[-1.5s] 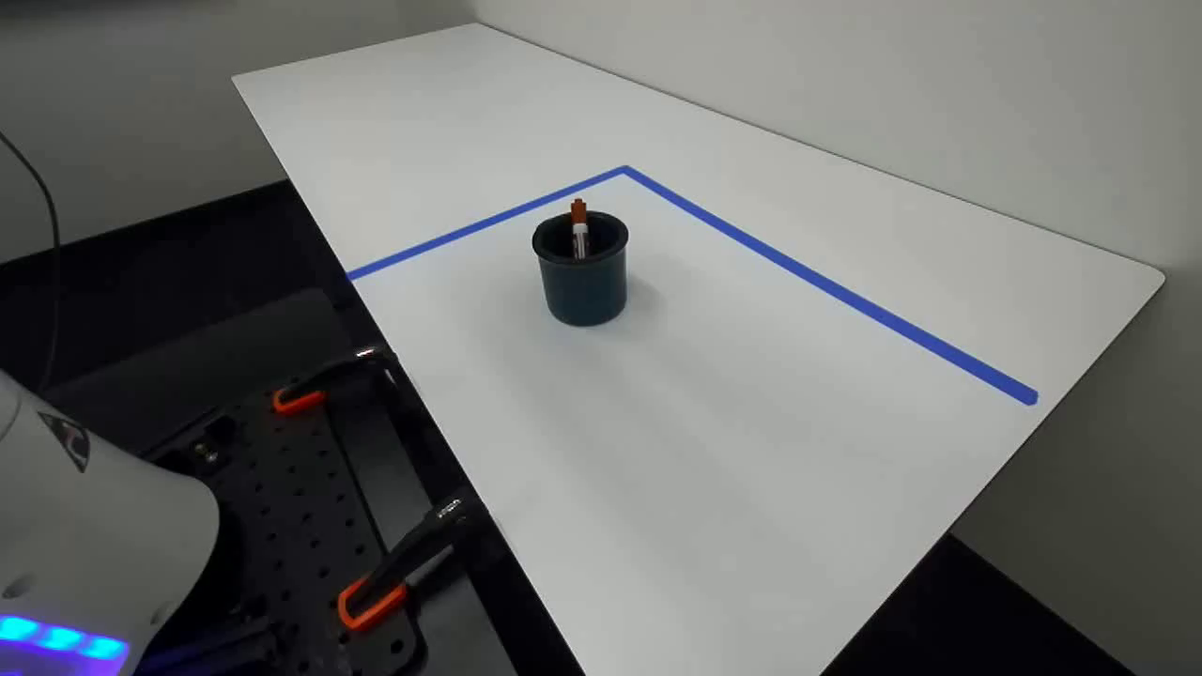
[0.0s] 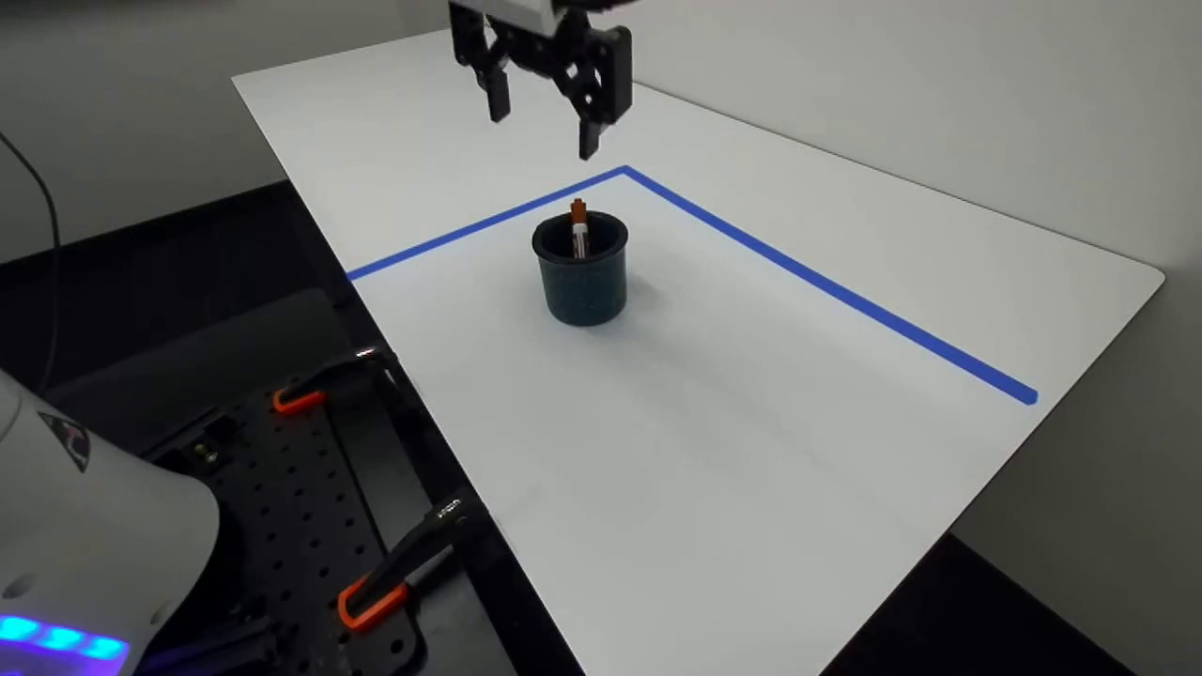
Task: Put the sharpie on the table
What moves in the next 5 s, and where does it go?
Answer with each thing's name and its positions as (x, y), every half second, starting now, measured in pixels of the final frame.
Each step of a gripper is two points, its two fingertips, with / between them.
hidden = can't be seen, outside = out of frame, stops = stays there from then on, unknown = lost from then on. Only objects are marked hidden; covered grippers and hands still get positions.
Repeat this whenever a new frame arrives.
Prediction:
gripper: (588, 153)/(507, 121) (608, 207)/(532, 177) (619, 236)/(547, 207) (622, 241)/(552, 212) (613, 229)/(541, 202) (598, 234)/(526, 206) (582, 235)/(528, 214) (585, 234)/(533, 213) (589, 241)/(544, 222) (593, 229)/(565, 218) (596, 226)/(582, 220)

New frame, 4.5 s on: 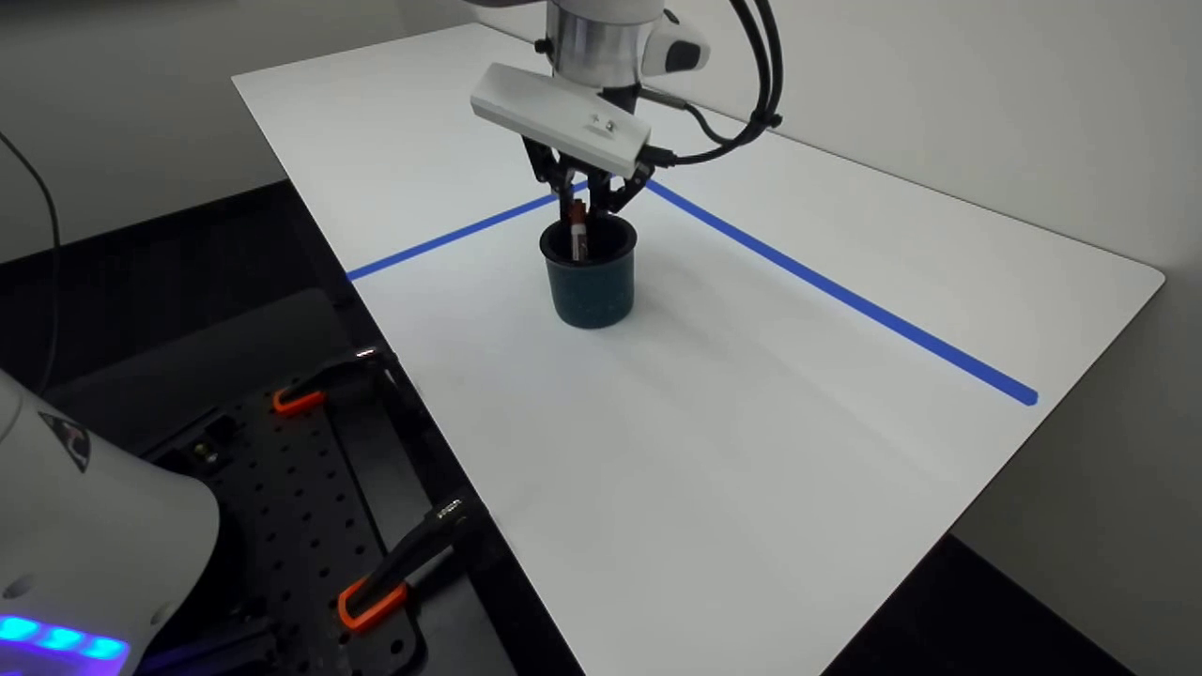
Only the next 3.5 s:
brown and white marker: (580, 255) (576, 250) (586, 227) (604, 196) (621, 164) (644, 208) (666, 273) (659, 308)
gripper: (593, 228)/(567, 217) (596, 226)/(582, 220) (598, 220)/(584, 214) (602, 158)/(587, 153) (633, 125)/(618, 120) (708, 144)/(693, 140) (701, 249)/(689, 242) (684, 293)/(672, 283)

